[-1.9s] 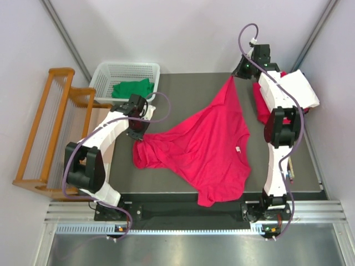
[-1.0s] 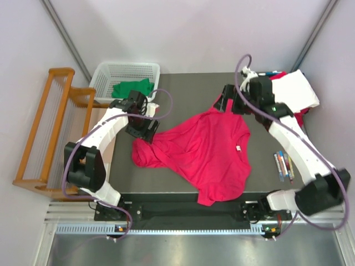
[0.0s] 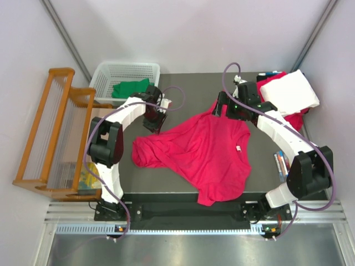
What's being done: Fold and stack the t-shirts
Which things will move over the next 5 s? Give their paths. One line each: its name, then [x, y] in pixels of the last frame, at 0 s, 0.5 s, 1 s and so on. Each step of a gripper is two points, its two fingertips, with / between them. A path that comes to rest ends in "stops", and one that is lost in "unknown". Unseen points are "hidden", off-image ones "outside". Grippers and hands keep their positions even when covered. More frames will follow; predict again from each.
red t-shirt: [206, 150] [206, 150] [206, 150] [205, 150] [201, 148] [200, 147] [200, 147] [200, 147] [200, 145] [194, 126] [185, 109]
robot's left gripper: [154, 132]/[159, 134] [150, 136]/[158, 140] [150, 138]/[156, 141] [153, 139]/[153, 139] [146, 122]/[146, 122] [144, 122]/[144, 122] [144, 124]/[144, 124] [144, 124]/[144, 124] [144, 125]/[144, 125] [140, 103]/[140, 103] [110, 69]/[110, 69]
robot's right gripper: [214, 113]/[231, 116] [214, 113]/[231, 116] [217, 111]/[234, 114] [218, 109]/[236, 113] [216, 105]/[231, 110] [213, 105]/[228, 110] [213, 105]/[224, 109] [214, 108]/[221, 111] [217, 111]/[217, 111] [232, 78]/[232, 78] [272, 61]/[272, 61]

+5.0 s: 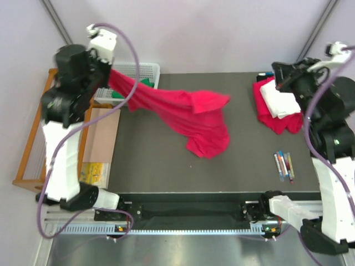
red t-shirt: [180, 112] [142, 130] [122, 135] [185, 131] [247, 132] [214, 117] [173, 100] [202, 111] [234, 124] [215, 136] [187, 147]
robot's left gripper: [105, 68]/[105, 68] [88, 87]/[88, 87] [141, 86]/[141, 86] [250, 87]/[250, 87] [260, 76]/[260, 76] [268, 77]/[268, 77] [115, 56]/[115, 56] [154, 61]/[154, 61] [241, 69]/[241, 69] [164, 54]/[164, 54] [165, 96]/[165, 96]
robot's right gripper: [276, 62]/[276, 62] [265, 84]/[265, 84] [236, 109]/[236, 109] [259, 95]/[259, 95] [303, 89]/[303, 89] [330, 90]/[330, 90] [309, 99]/[309, 99] [292, 96]/[292, 96] [294, 93]/[294, 93] [294, 92]/[294, 92] [271, 96]/[272, 96]

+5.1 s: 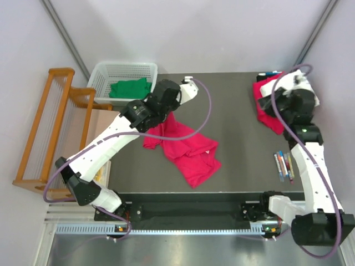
red t-shirt: [183, 149] [183, 149] [183, 149] [181, 149] [181, 149] [181, 149] [181, 149] [181, 149] [181, 149] [183, 140] [186, 128]
robot's left gripper: [162, 99]/[162, 99] [141, 111]/[141, 111] [144, 115]/[144, 115] [132, 118]/[132, 118] [136, 120]/[136, 120] [137, 120]/[137, 120] [137, 120]/[137, 120] [137, 120]/[137, 120] [137, 119]/[137, 119] [136, 119]/[136, 119] [131, 105]/[131, 105]
robot's right gripper: [259, 100]/[260, 101] [205, 141]/[211, 139] [181, 156]/[188, 154] [169, 156]/[176, 154] [169, 157]/[176, 156] [173, 153]/[180, 153] [172, 159]/[179, 158] [168, 158]/[174, 157] [168, 159]/[174, 159] [173, 159]/[173, 159] [184, 118]/[184, 118]

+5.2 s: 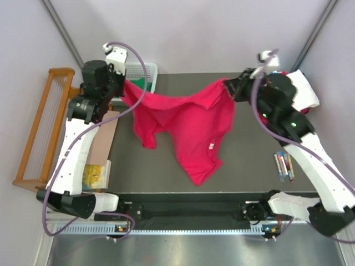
red t-shirt: [187, 122] [198, 116] [206, 137] [201, 151] [198, 151] [195, 144] [194, 140] [193, 144] [193, 149] [193, 153] [194, 154]
robot's left gripper: [122, 81]/[122, 81] [106, 75]/[106, 75] [102, 109]/[102, 109] [128, 107]/[128, 107] [139, 113]/[139, 113] [138, 98]/[138, 98] [137, 107]/[137, 107] [135, 102]/[135, 102] [136, 114]/[136, 114] [139, 119]/[139, 119] [140, 137]/[140, 137]
robot's right gripper: [226, 80]/[226, 80] [289, 79]/[289, 79] [333, 95]/[333, 95] [260, 79]/[260, 79] [243, 94]/[243, 94] [247, 87]/[247, 87] [249, 93]/[249, 93] [252, 106]/[252, 106] [254, 124]/[254, 124] [252, 138]/[252, 138] [250, 146]/[251, 146]

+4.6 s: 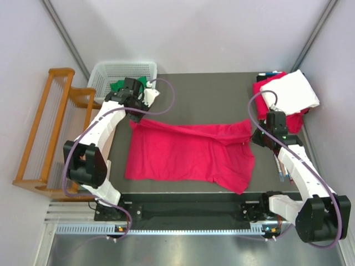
robot's left gripper: [140, 121]/[140, 121] [139, 138]/[142, 140] [136, 135]/[148, 146] [147, 134]/[160, 139] [145, 134]/[158, 138] [138, 134]/[151, 137] [135, 134]/[147, 138] [140, 132]/[152, 137] [143, 141]/[155, 146] [138, 150]/[150, 154] [125, 149]/[138, 151]
robot's right gripper: [252, 138]/[252, 138] [249, 146]/[252, 147] [248, 146]/[256, 150] [234, 124]/[240, 127] [230, 122]/[235, 126] [230, 131]/[235, 135] [233, 129]/[238, 132] [242, 125]/[246, 129] stops

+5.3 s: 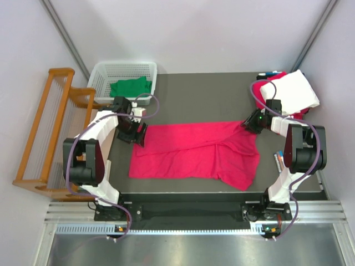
robot's left gripper: [131, 143]/[143, 146] [132, 153]/[145, 155] [136, 155]/[145, 156] [140, 155]/[143, 156] [140, 155]/[141, 155] [139, 155]/[139, 155] [136, 155]/[136, 155] [135, 151]/[135, 151] [131, 151]/[131, 151] [130, 153]/[130, 153] [124, 152]/[134, 155]

